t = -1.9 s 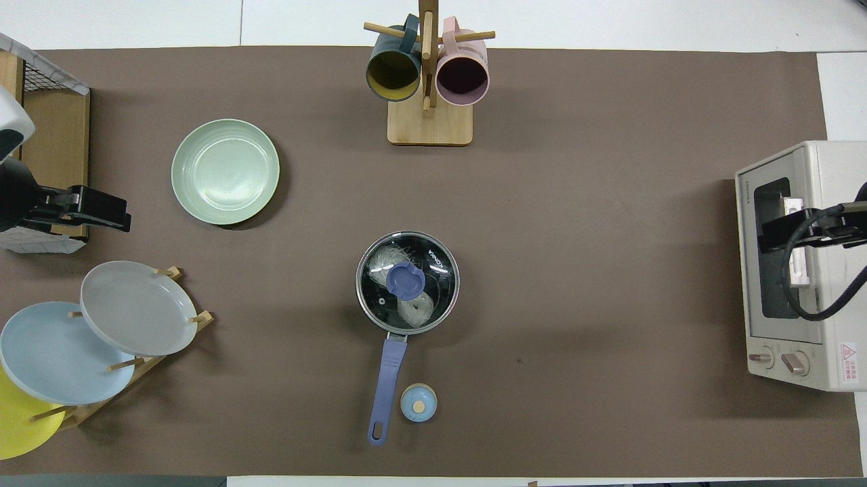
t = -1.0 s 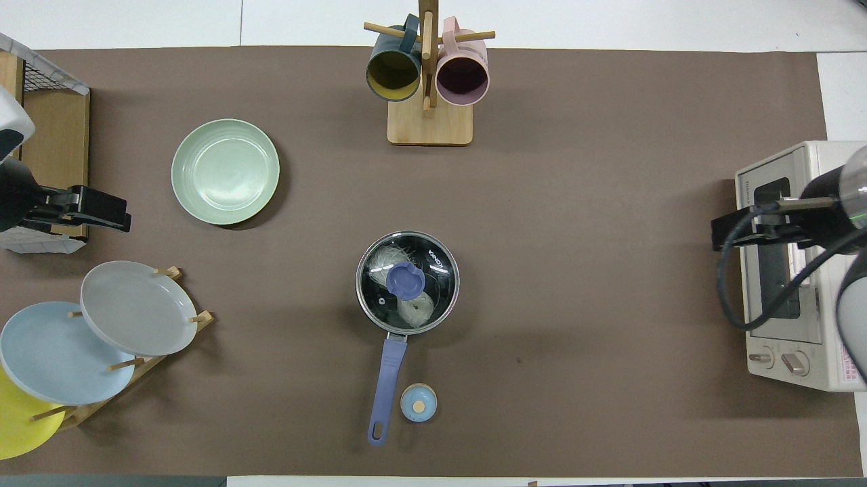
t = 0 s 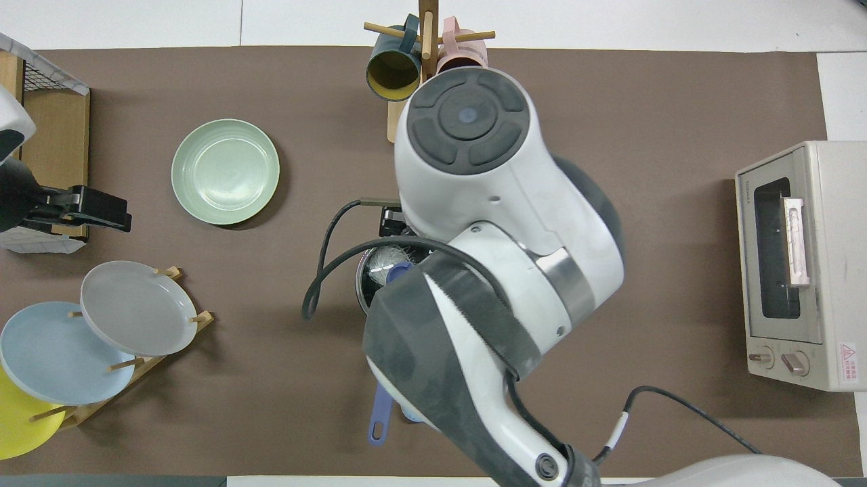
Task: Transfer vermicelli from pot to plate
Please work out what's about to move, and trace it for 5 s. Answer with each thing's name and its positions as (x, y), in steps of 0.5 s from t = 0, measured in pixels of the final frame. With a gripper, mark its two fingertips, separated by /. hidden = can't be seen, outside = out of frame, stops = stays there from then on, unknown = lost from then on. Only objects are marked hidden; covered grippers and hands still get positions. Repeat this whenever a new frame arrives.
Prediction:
glass lid with blue knob: (408, 281) hidden hidden hidden hidden hidden hidden (421, 252) (500, 218) (585, 194) (619, 188)
robot's left gripper: (120, 221)/(45, 221) (120, 221)/(45, 221) (121, 221)/(45, 221) (121, 221)/(46, 221) (122, 221)/(47, 221) (123, 221)/(48, 221) (124, 221)/(49, 221) (125, 220)/(50, 221) (133, 215)/(59, 215) (144, 217)/(70, 215) (274, 228)/(204, 228)
robot's right gripper: (477, 244)/(411, 236) (442, 270)/(382, 264) (430, 294)/(375, 288) (429, 293)/(376, 288) (424, 291)/(383, 287) (423, 289)/(386, 286) (424, 288)/(387, 284) (444, 266)/(405, 264) (524, 220)/(484, 222) (616, 189)/(578, 196) (644, 184)/(609, 193)

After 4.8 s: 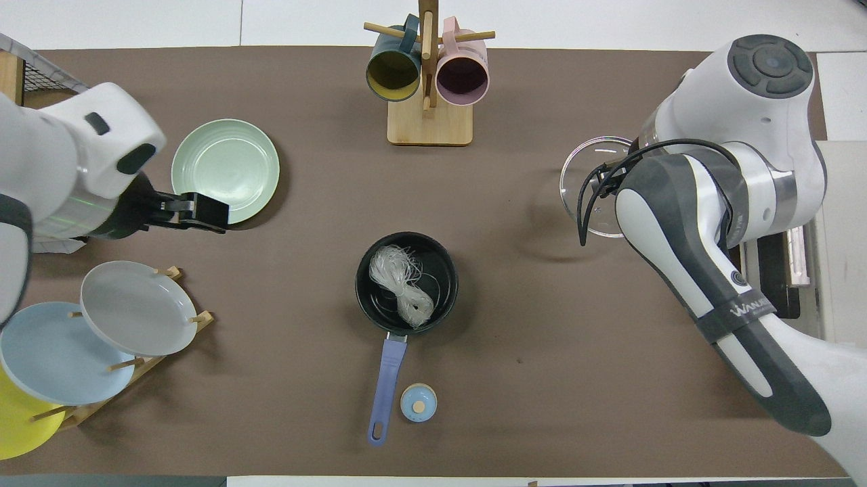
glass lid with blue knob: (611, 187) (632, 190) (632, 193) (630, 194) stops
white vermicelli bundle: (402, 284) (402, 284) (402, 284) (402, 284) (402, 284) (404, 286) (408, 288) (382, 274) (300, 238) (221, 198) (222, 192)
robot's left gripper: (218, 222)/(147, 220) (367, 248)/(304, 248) (421, 278)/(368, 278) (430, 288)/(379, 288) (435, 292)/(386, 292) (428, 289)/(388, 288) (408, 276)/(399, 276) (381, 261)/(375, 261) (282, 216)/(275, 217) (185, 164)/(179, 165) (207, 172)/(202, 173)
robot's right gripper: (639, 183)/(602, 191) (660, 187)/(626, 197) (655, 188)/(622, 198) (656, 189)/(624, 198) (651, 193)/(620, 202) (664, 185)/(617, 199) (711, 181)/(656, 196) (777, 196)/(708, 212) (802, 224)/(726, 237) (812, 230)/(737, 239) (820, 232)/(743, 241)

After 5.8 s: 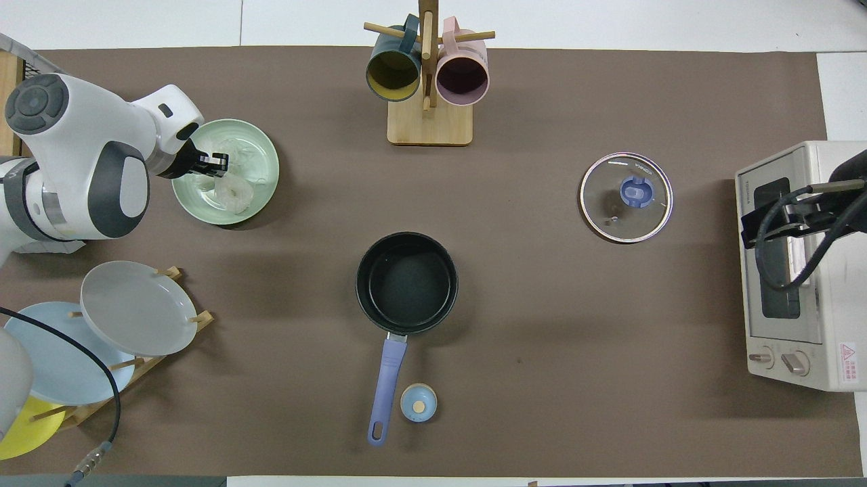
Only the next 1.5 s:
robot's left gripper: (216, 169)/(211, 168) (219, 158)/(181, 156) (163, 166)/(99, 167) (150, 225)/(81, 228)
robot's right gripper: (827, 232)/(749, 240) (851, 229)/(773, 232) stops

